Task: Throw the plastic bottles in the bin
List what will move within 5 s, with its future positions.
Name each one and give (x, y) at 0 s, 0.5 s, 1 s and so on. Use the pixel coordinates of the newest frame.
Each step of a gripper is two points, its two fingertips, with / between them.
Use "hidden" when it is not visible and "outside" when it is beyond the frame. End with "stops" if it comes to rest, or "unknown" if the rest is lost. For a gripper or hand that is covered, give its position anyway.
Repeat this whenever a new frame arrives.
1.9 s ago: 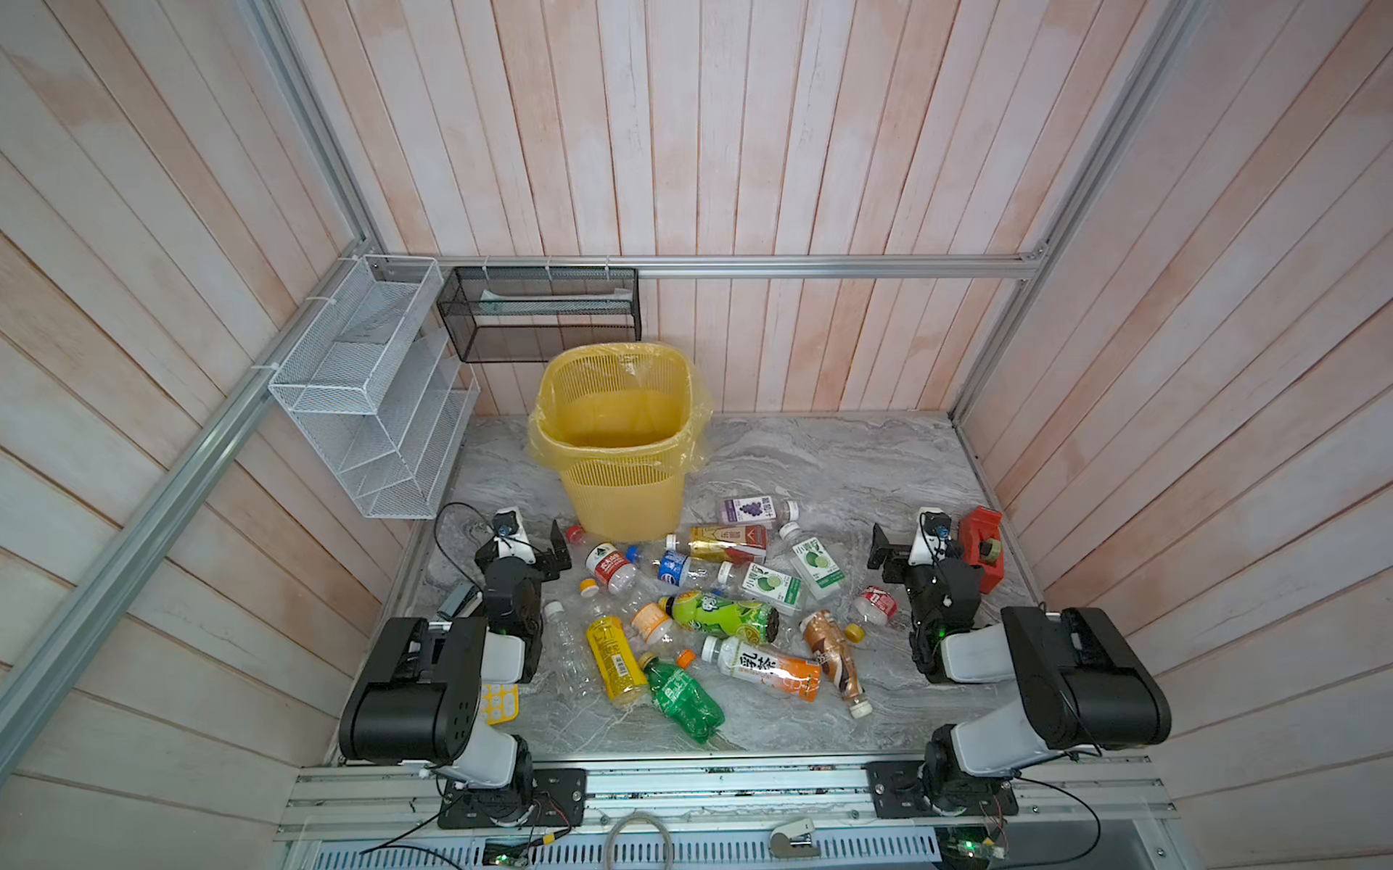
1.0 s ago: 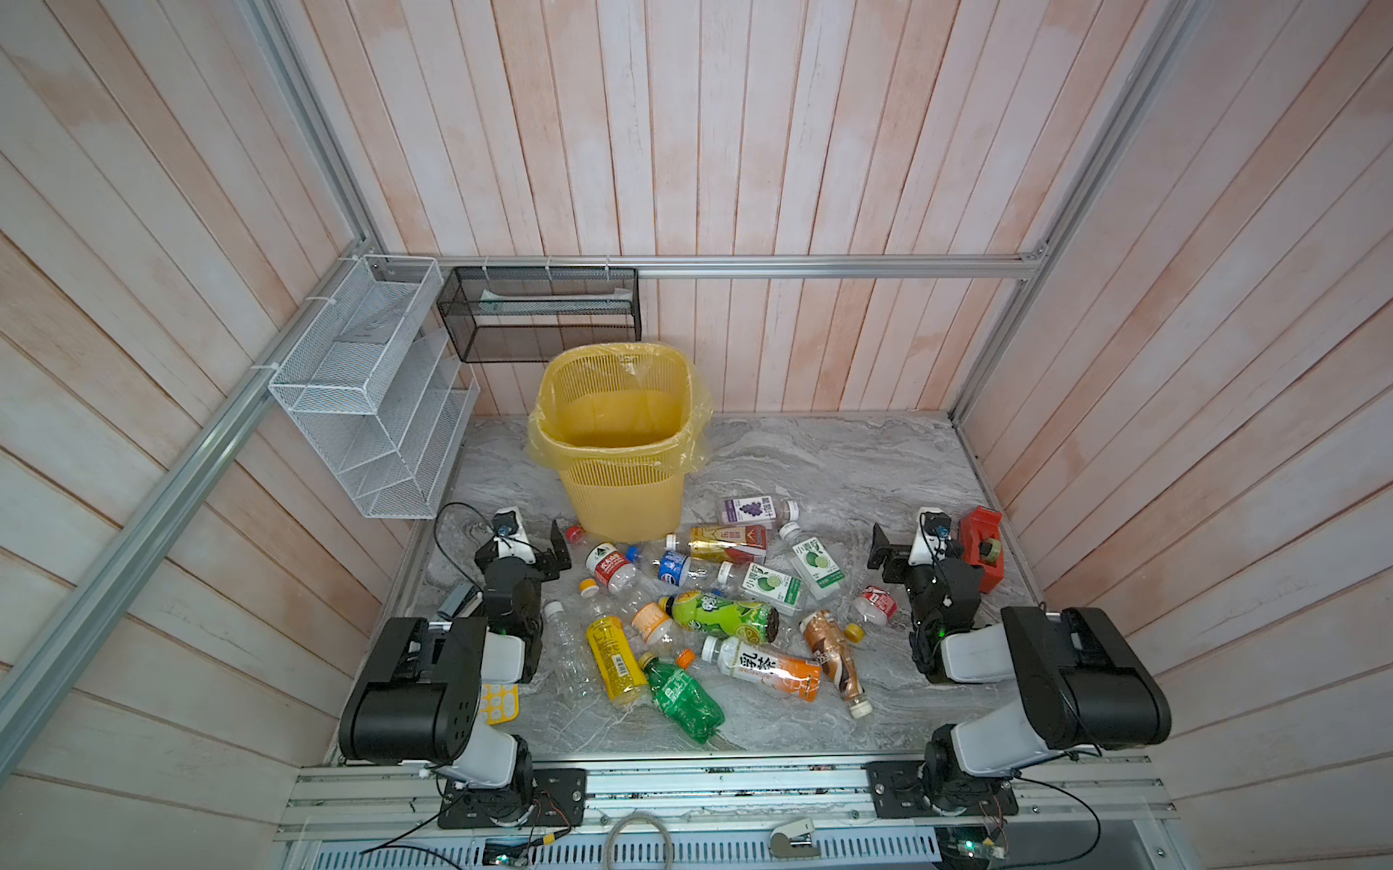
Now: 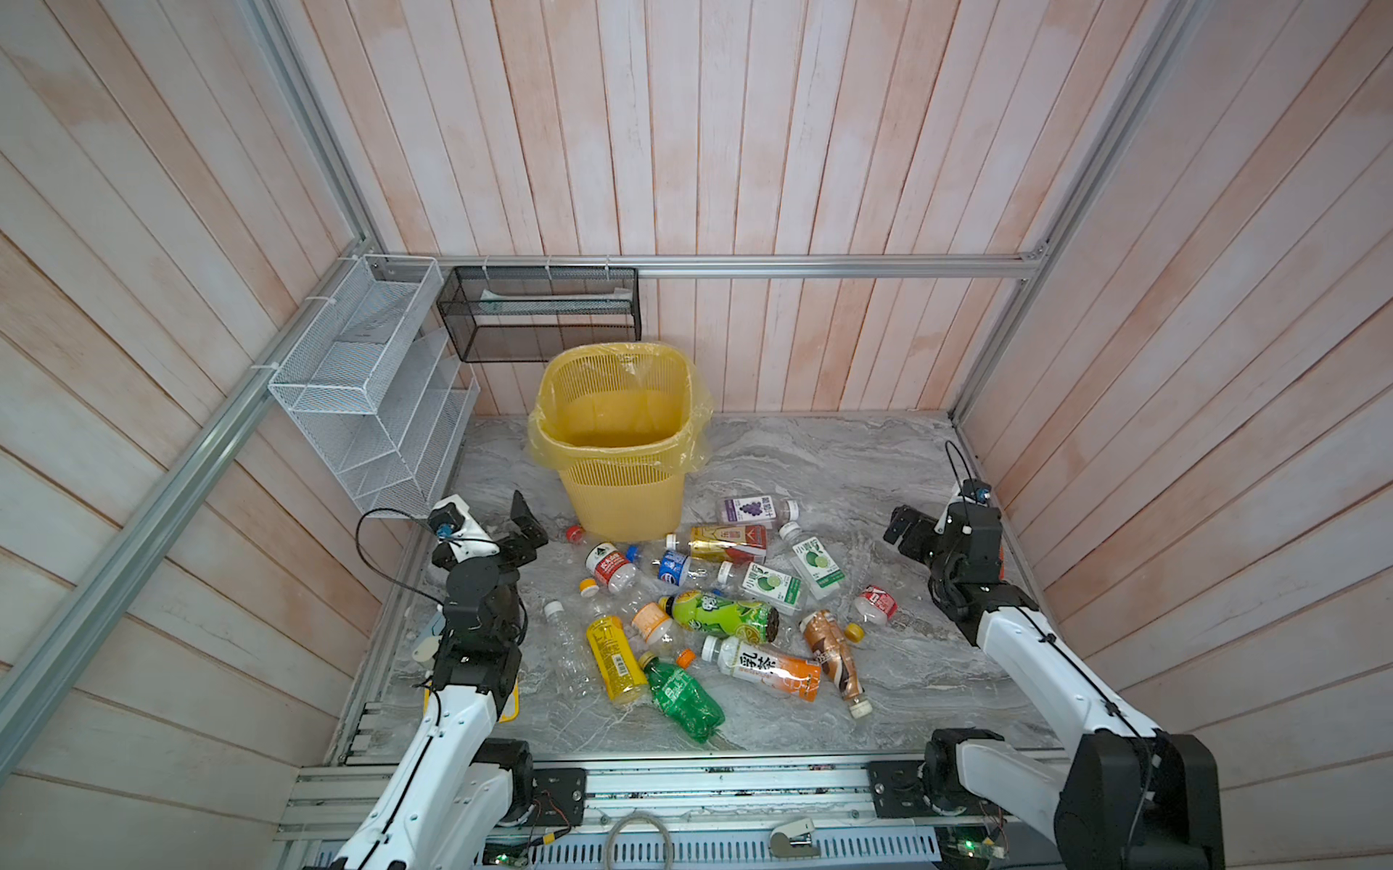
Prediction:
red-label bottle with yellow cap: (877, 602) (877, 602) (886, 602) (803, 442) hidden hidden hidden hidden hidden hidden hidden
orange-label bottle with orange cap: hidden (938, 542) (938, 542) (938, 542) hidden (938, 542) (938, 542) (938, 542) (924, 540) (918, 477) (790, 443)
robot's left gripper: (462, 518)/(518, 494) (492, 541)/(548, 520) (492, 549)/(547, 527) (489, 556)/(542, 530) (497, 562)/(549, 536) (498, 566)/(550, 540) (503, 574)/(556, 548) (504, 578)/(557, 552) (505, 578)/(558, 553) (501, 581)/(552, 553) (510, 591)/(562, 563)
robot's right gripper: (897, 508)/(948, 531) (867, 576)/(913, 601) (874, 587)/(901, 602) (897, 401)/(919, 413) (660, 338)/(689, 333) (719, 359)/(767, 351) (874, 496)/(927, 510) (902, 529)/(955, 540) (898, 536)/(932, 540) (894, 487)/(917, 492) (769, 358)/(783, 355)

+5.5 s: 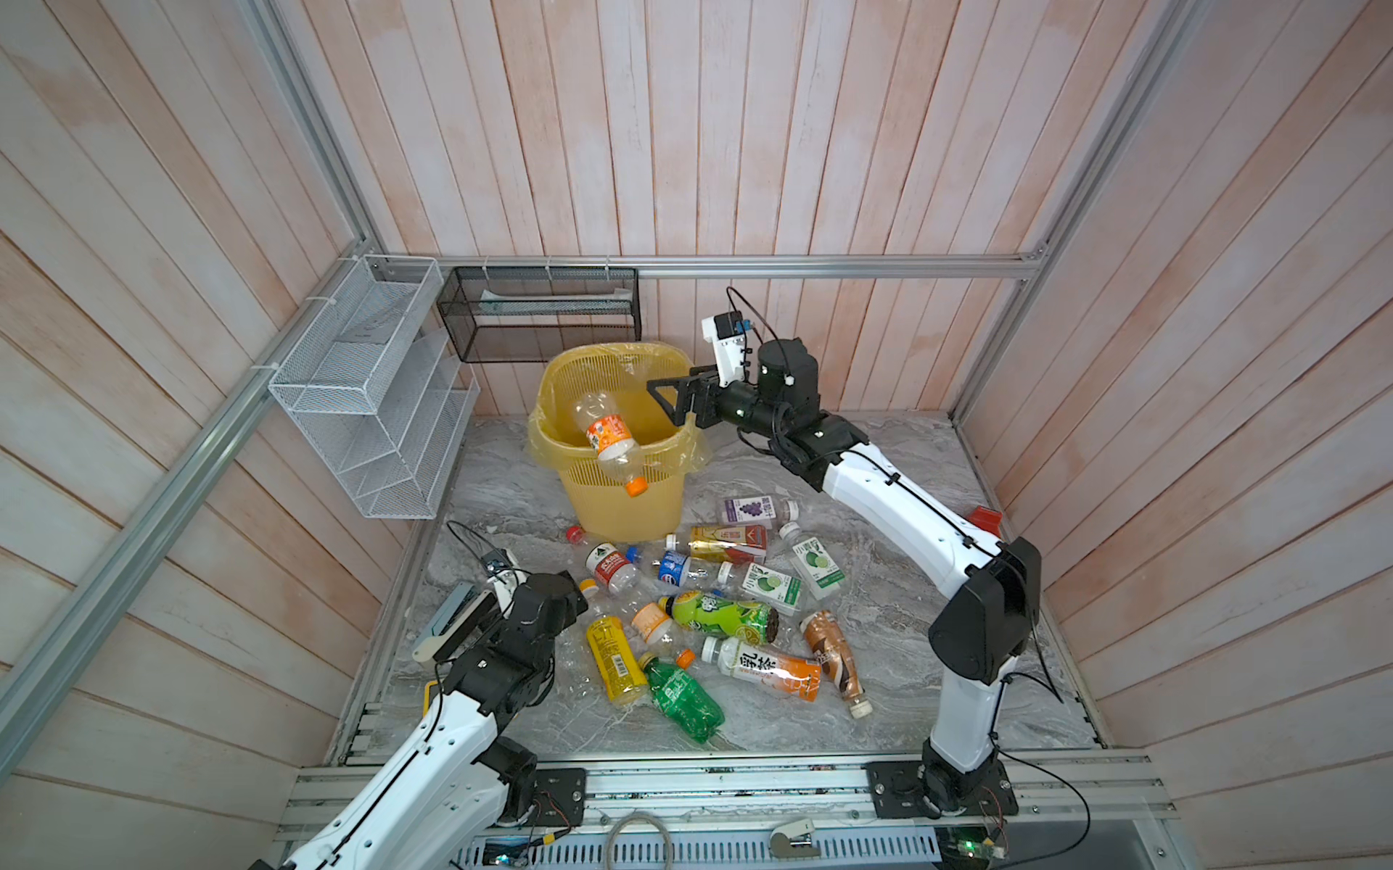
orange-label bottle with orange cap: (609, 439) (612, 689) (625, 748) (633, 787) (635, 789) (635, 790) (635, 790) (637, 781) (636, 718) (658, 546) (665, 400)
red-label bottle with red cap: (607, 565) hidden hidden (592, 557) stops
robot's left gripper: (511, 605)/(564, 575) (557, 568)/(606, 542) (578, 582)/(628, 557) (540, 575)/(589, 545) (496, 581)/(544, 545) (491, 585)/(539, 550) (489, 588)/(538, 553) (488, 593)/(537, 558) (487, 592)/(536, 557) (485, 593)/(533, 557) (498, 598)/(548, 563)
robot's right gripper: (646, 385)/(686, 373) (713, 399)/(756, 390) (772, 491)/(817, 486) (709, 566)/(741, 532) (642, 725)/(650, 666) (633, 781)/(635, 722) (632, 795)/(633, 738) (637, 807)/(637, 758) (634, 786)/(635, 754) (629, 575)/(643, 544) (615, 341)/(652, 315)

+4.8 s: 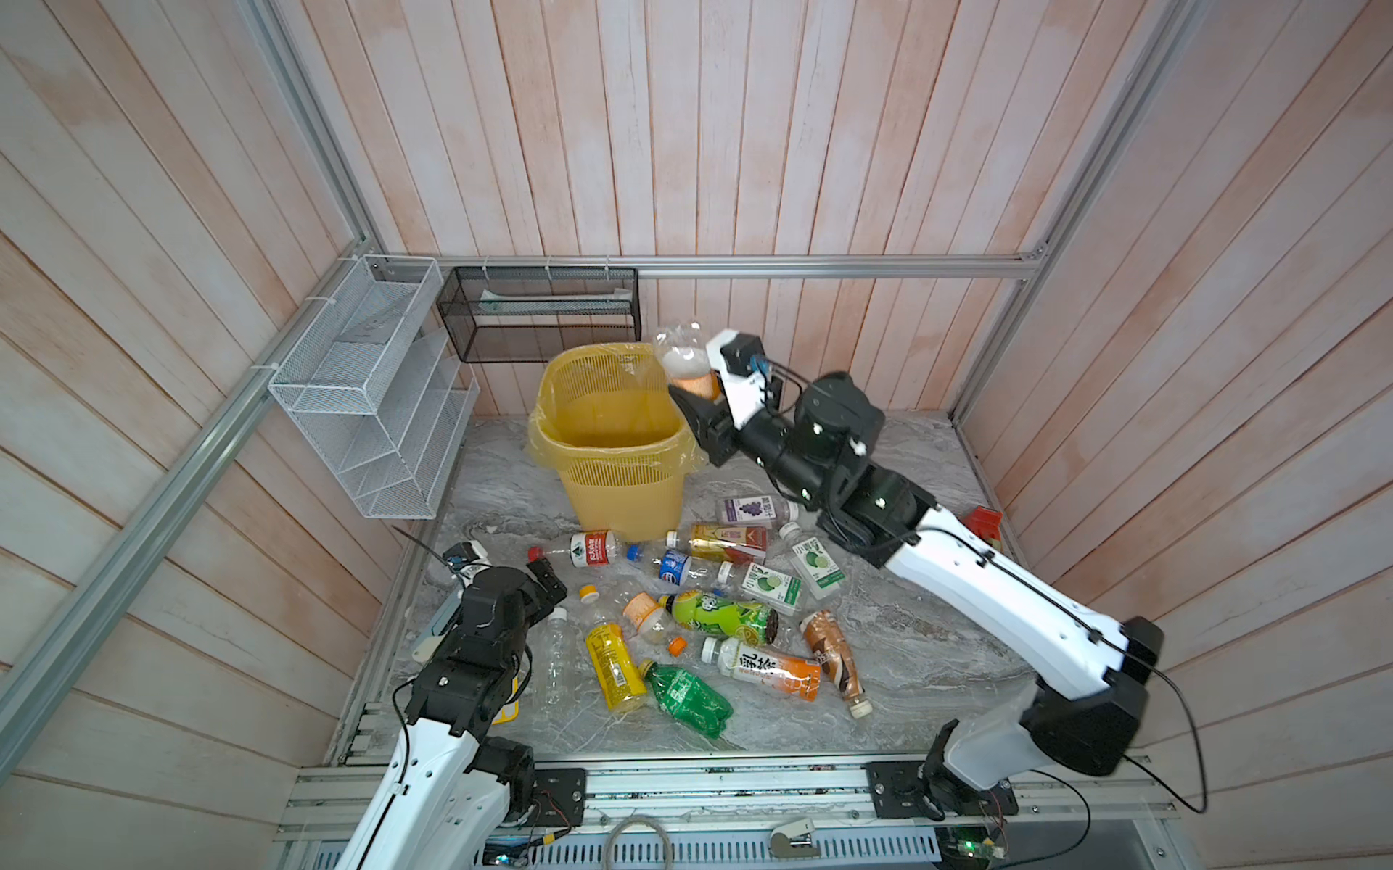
orange-label bottle with orange cap: (694, 376) (631, 428) hidden hidden hidden hidden hidden hidden hidden hidden hidden
clear bottle with white cap: (559, 657) (559, 657) (559, 657) (559, 657) hidden hidden hidden (568, 378) hidden hidden hidden
robot's left gripper: (496, 596)/(545, 562) (497, 599)/(547, 565) (505, 602)/(555, 569) (536, 653)/(588, 621) (534, 679)/(573, 650) (541, 679)/(575, 655) (542, 639)/(569, 619) (510, 447)/(552, 434) (578, 397)/(636, 387) (561, 446)/(623, 439) (554, 550)/(611, 536)
robot's right gripper: (670, 397)/(697, 375) (642, 414)/(688, 384) (750, 394)/(810, 370) (823, 470)/(879, 466) (821, 521)/(872, 523) (820, 520)/(871, 524) (823, 523)/(874, 527) (843, 512)/(896, 518) (833, 523)/(885, 525) (823, 534)/(875, 536) (815, 545)/(861, 546)

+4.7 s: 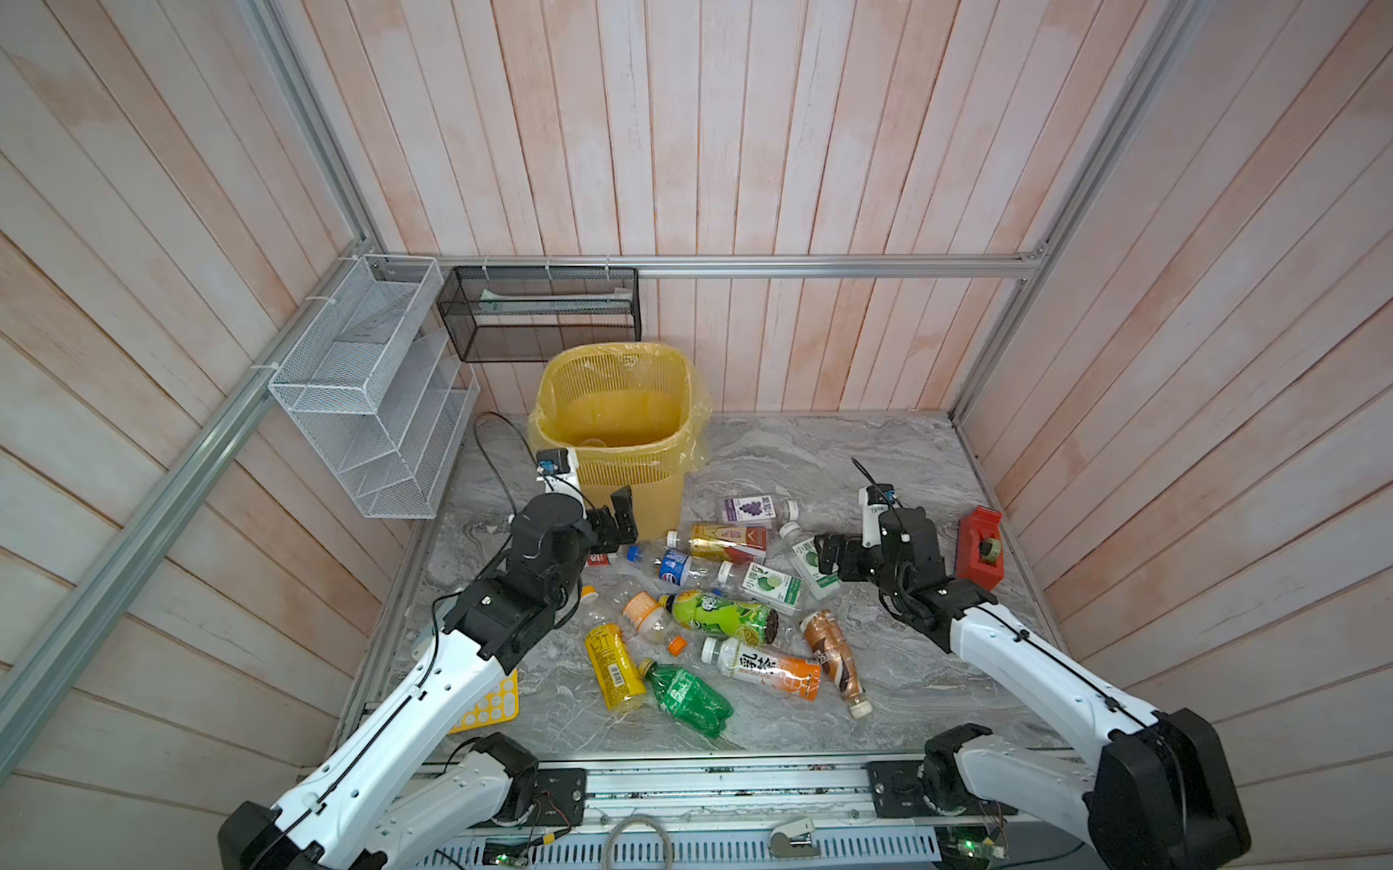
brown coffee bottle: (836, 661) (836, 661) (836, 661) (831, 658) (842, 617) (820, 491) hidden hidden hidden hidden hidden
robot's left gripper: (568, 494)/(628, 488) (545, 570)/(601, 552) (517, 577)/(572, 550) (508, 577)/(561, 548) (510, 578)/(562, 549) (511, 586)/(563, 557) (517, 589)/(569, 561) (524, 591)/(575, 564) (538, 595)/(588, 569) (577, 651)/(616, 631) (586, 664)/(619, 648)
robot's right gripper: (817, 539)/(868, 540) (820, 558)/(861, 560) (809, 622)/(845, 625) (811, 635)/(840, 638) (826, 610)/(850, 611) (835, 477)/(859, 478) (697, 328)/(715, 322) (674, 362)/(718, 350) (752, 463)/(799, 449) (811, 499)/(862, 498) (815, 499)/(866, 502)

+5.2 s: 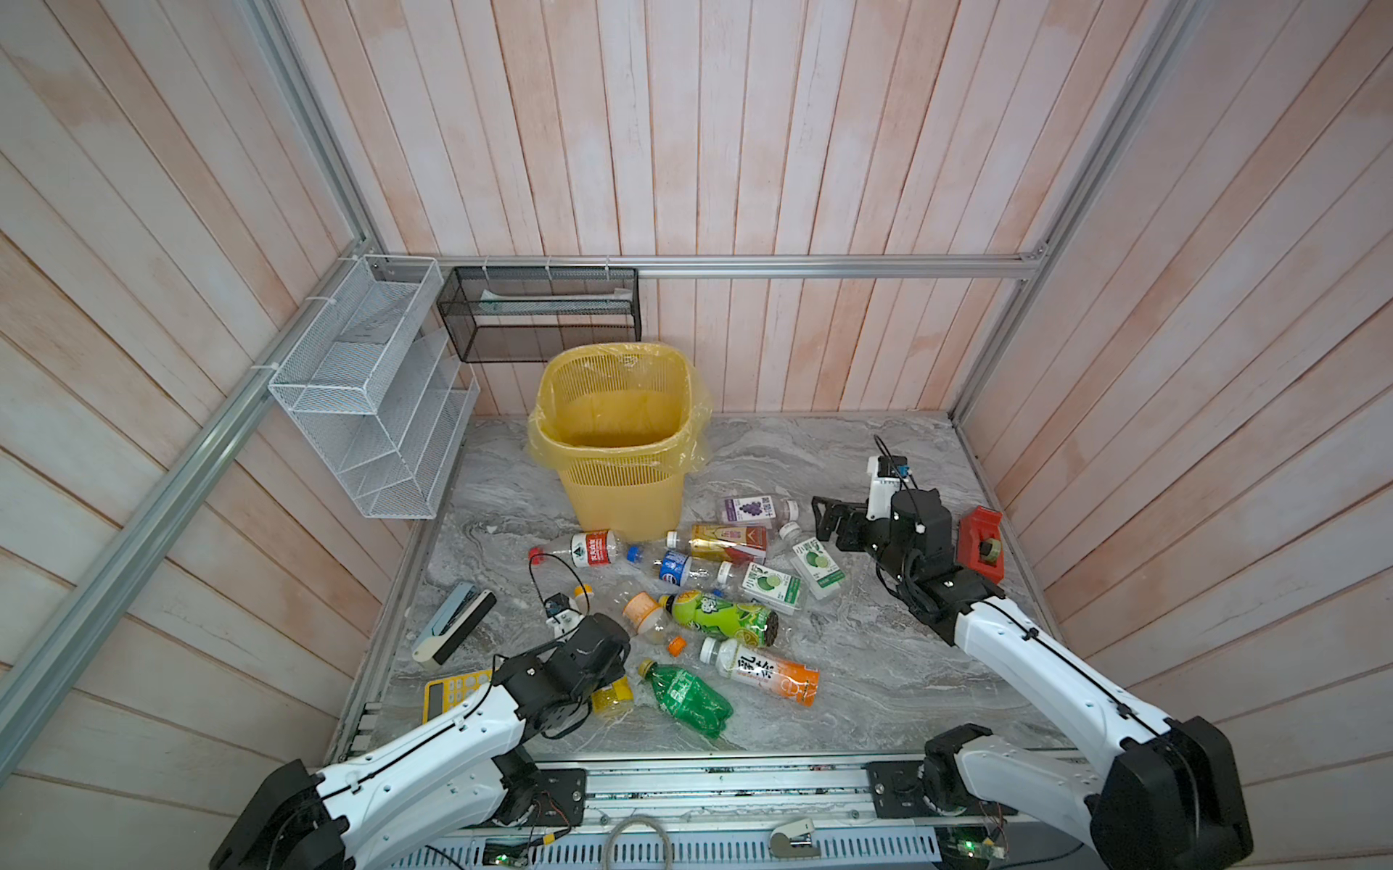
yellow-label bottle: (603, 659) (576, 526) (582, 363) (651, 420) stops
dark green soda bottle: (688, 698) (688, 698) (688, 698) (688, 698) (688, 698) (688, 698) (688, 698) (688, 698) (688, 698) (686, 692) (693, 632)
robot's left gripper: (590, 661)/(614, 649) (555, 544)/(582, 533) (574, 354)/(619, 342) (566, 398)/(625, 386) (586, 508)/(643, 501) (605, 592)/(657, 578) (594, 601)/(646, 582) (553, 584)/(602, 557) (541, 587)/(590, 559) stops
robot's right gripper: (815, 499)/(865, 502) (827, 504)/(879, 510) (833, 496)/(886, 501) (833, 499)/(886, 503) (822, 506)/(872, 510) (815, 508)/(863, 513) (748, 550)/(791, 534) (670, 677)/(707, 639) (672, 715)/(706, 671) (677, 720)/(699, 685) (672, 662)/(698, 629)

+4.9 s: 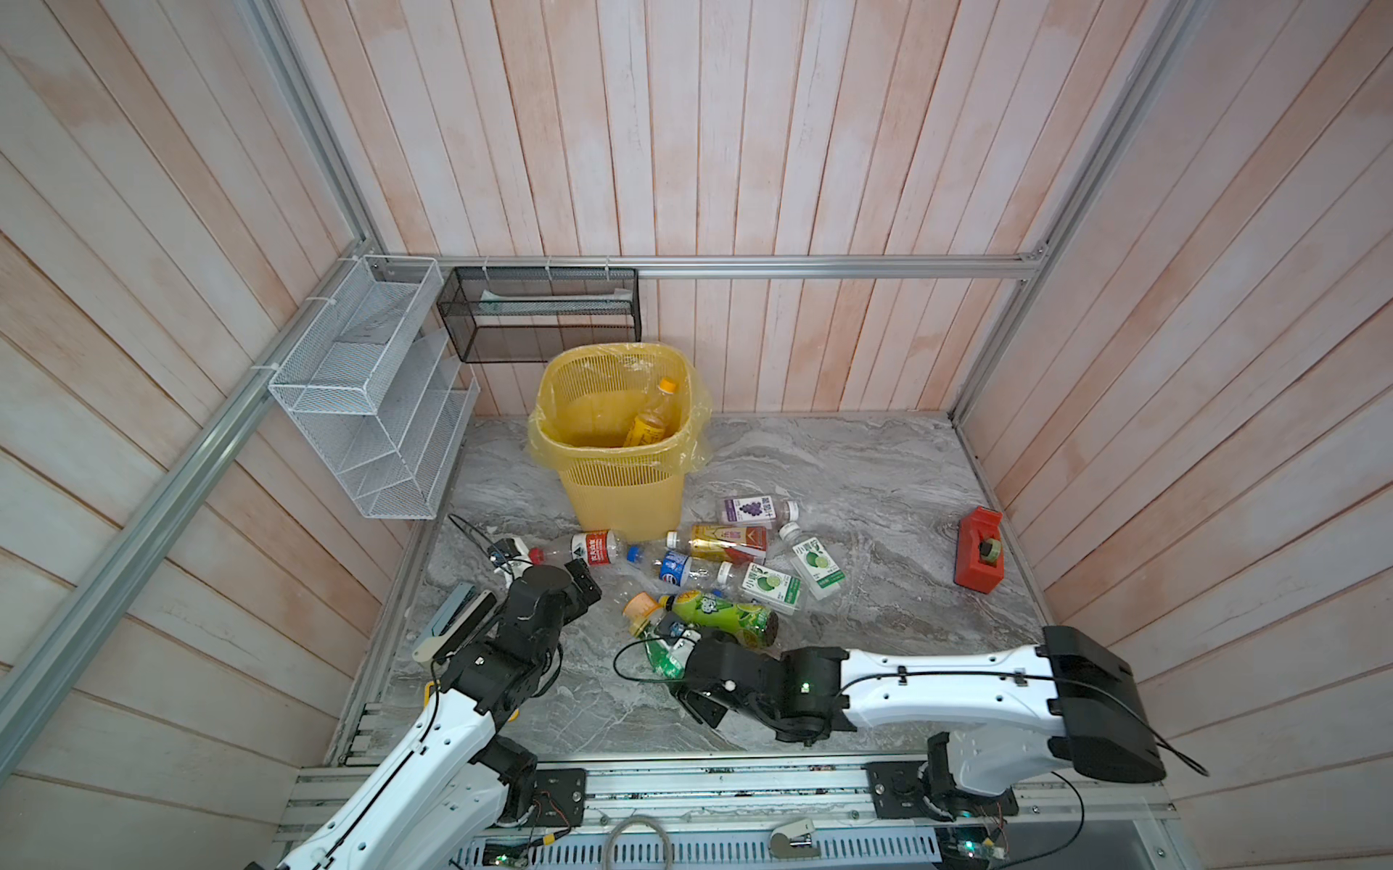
dark green soda bottle: (677, 668) (757, 487) hidden hidden hidden hidden hidden hidden hidden hidden hidden
peach-label bottle with orange cap: (644, 613) (644, 613) (644, 613) (644, 613) (644, 613) (644, 613) (636, 619) (623, 622) (555, 532) (585, 403) (633, 426)
robot's left gripper: (534, 592)/(583, 563) (540, 599)/(589, 571) (547, 601)/(596, 574) (557, 604)/(608, 581) (585, 609)/(634, 588) (610, 612)/(652, 592) (617, 622)/(653, 605) (620, 617)/(643, 605) (561, 537)/(585, 526) (549, 376)/(586, 366) (594, 375)/(653, 366)
robot's right gripper: (669, 683)/(694, 649) (730, 503)/(767, 481) (626, 376)/(673, 350) (692, 393)/(746, 368) (785, 487)/(838, 477) (812, 502)/(866, 501) (823, 502)/(877, 505) (823, 503)/(877, 506) (828, 503)/(882, 507) (817, 506)/(868, 508) (811, 513)/(861, 512)

